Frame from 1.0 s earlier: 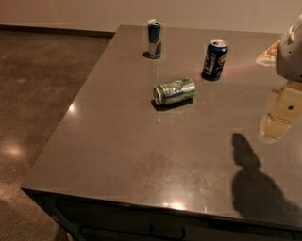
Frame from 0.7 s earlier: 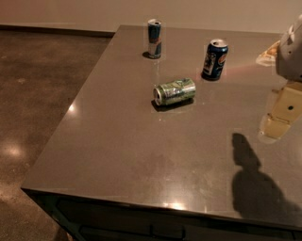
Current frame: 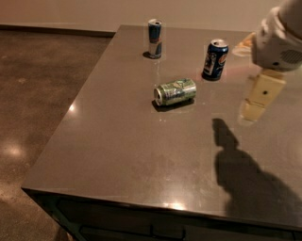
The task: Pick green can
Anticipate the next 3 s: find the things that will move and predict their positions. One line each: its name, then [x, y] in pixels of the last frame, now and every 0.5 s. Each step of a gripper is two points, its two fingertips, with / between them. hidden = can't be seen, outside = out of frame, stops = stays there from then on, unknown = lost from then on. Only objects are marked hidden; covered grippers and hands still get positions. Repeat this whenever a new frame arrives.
robot gripper: [245, 123]/[234, 52] [230, 118]/[214, 54] [216, 113]/[195, 56] [203, 110]/[179, 62] [196, 108]/[175, 70] [189, 105]/[175, 77] [186, 101]/[177, 81]

